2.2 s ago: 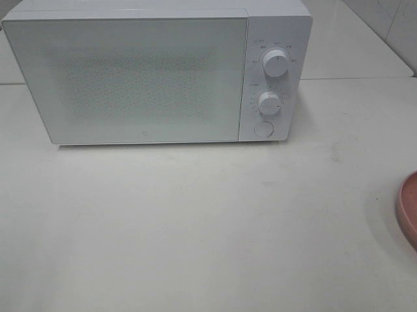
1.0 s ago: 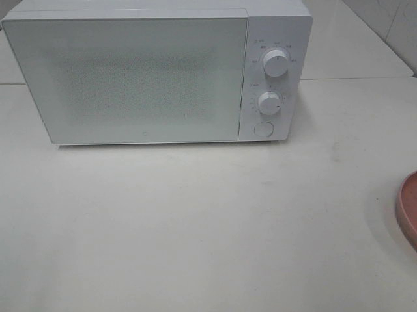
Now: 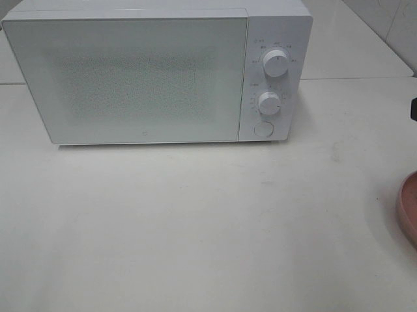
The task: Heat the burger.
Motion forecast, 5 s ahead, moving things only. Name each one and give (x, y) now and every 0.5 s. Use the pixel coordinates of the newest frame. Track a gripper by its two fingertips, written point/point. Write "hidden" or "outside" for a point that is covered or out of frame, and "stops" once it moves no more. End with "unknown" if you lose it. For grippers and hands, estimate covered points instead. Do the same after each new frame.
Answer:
black robot gripper: outside (399, 75)/(412, 73) (363, 74)/(382, 75) (328, 73)/(352, 77) (297, 99)/(316, 105) (273, 124)/(291, 130) (269, 127)/(287, 134) (277, 128)/(289, 139) (284, 134)/(289, 150) (278, 141)/(281, 155) (268, 148)/(272, 159)

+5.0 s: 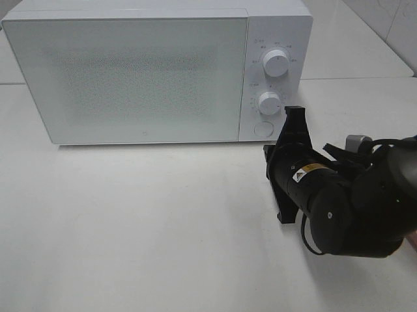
white microwave door: (133, 79) (133, 79) (133, 79) (133, 79) (133, 79) (133, 79) (119, 108) (95, 135) (84, 143) stops
black robot gripper: (268, 148)/(272, 159) (262, 133)/(266, 144) (260, 130)/(264, 140) (261, 128)/(264, 137) (261, 127)/(264, 135) (261, 126)/(263, 134) (260, 124)/(262, 132) (261, 123)/(263, 132) (261, 120)/(264, 131) (263, 124)/(264, 138) (266, 141)/(261, 158)

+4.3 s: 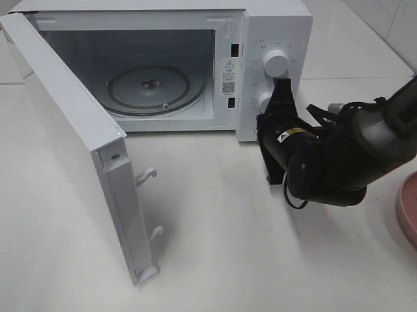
black robot gripper: (261, 118)/(265, 131) (265, 134)/(262, 150) (268, 151)/(259, 170) (298, 179)/(289, 192) (336, 192)/(347, 192) (341, 215)/(369, 209) (362, 222)/(387, 213) (382, 229)/(405, 218) (391, 236)/(413, 223) (382, 244)/(405, 231) (384, 242)/(403, 229)

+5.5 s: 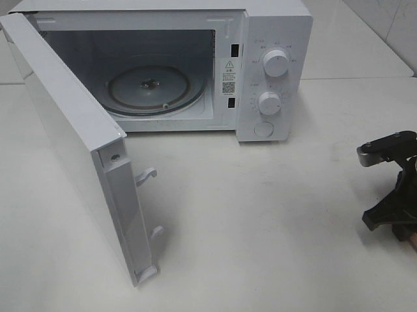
pink plate: (413, 211) (416, 209) hidden hidden (416, 179) (412, 172) (383, 165) (339, 158) (301, 155) (265, 155) (244, 160)
burger: hidden hidden hidden hidden hidden (413, 133) (377, 127) (323, 126) (276, 128) (233, 132) (210, 137)
black robot gripper: (400, 237)/(408, 229) (409, 237)/(415, 228) (416, 222)/(416, 214) (416, 207)/(416, 201) (416, 192)/(416, 182) (408, 175)/(411, 162) (392, 155)/(394, 142) (358, 148)/(359, 135) (323, 146)/(323, 134) (288, 148)/(287, 136) (272, 150)/(269, 138)

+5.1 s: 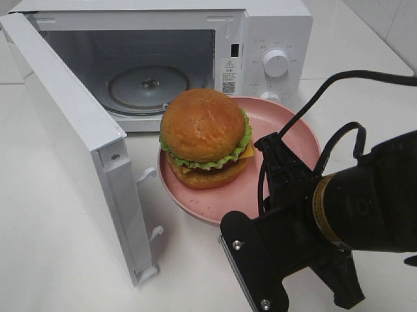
pink plate: (240, 161) (240, 152) (235, 145) (229, 145) (223, 145) (202, 131) (182, 118) (163, 105) (152, 98) (151, 91) (151, 86)
burger: (206, 138) (207, 129) (205, 122) (200, 122) (196, 123) (174, 111) (152, 99) (134, 87) (129, 77) (129, 71) (128, 66)
black robot gripper: (268, 150)/(266, 138) (271, 140)/(268, 128) (272, 130)/(269, 118) (270, 125)/(267, 114) (269, 121)/(266, 109) (239, 108)/(236, 96) (209, 95)/(206, 83) (183, 83)/(181, 71) (175, 74)/(173, 63) (170, 69)/(168, 58) (167, 71)/(165, 61)

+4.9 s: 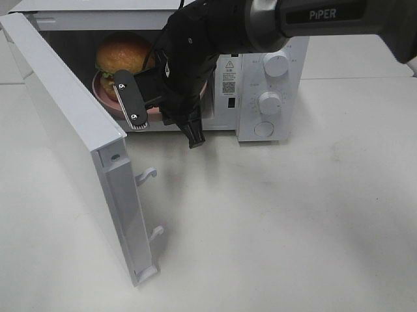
burger: (127, 68) (133, 62) stops
black robot gripper: (167, 71)/(165, 61) (169, 72)/(167, 62) (167, 77)/(166, 62) (167, 84)/(164, 57) (172, 107)/(166, 50) (182, 127)/(180, 51) (198, 140)/(200, 49) (231, 154)/(240, 56) (281, 169)/(304, 72) (331, 185)/(369, 89) outside

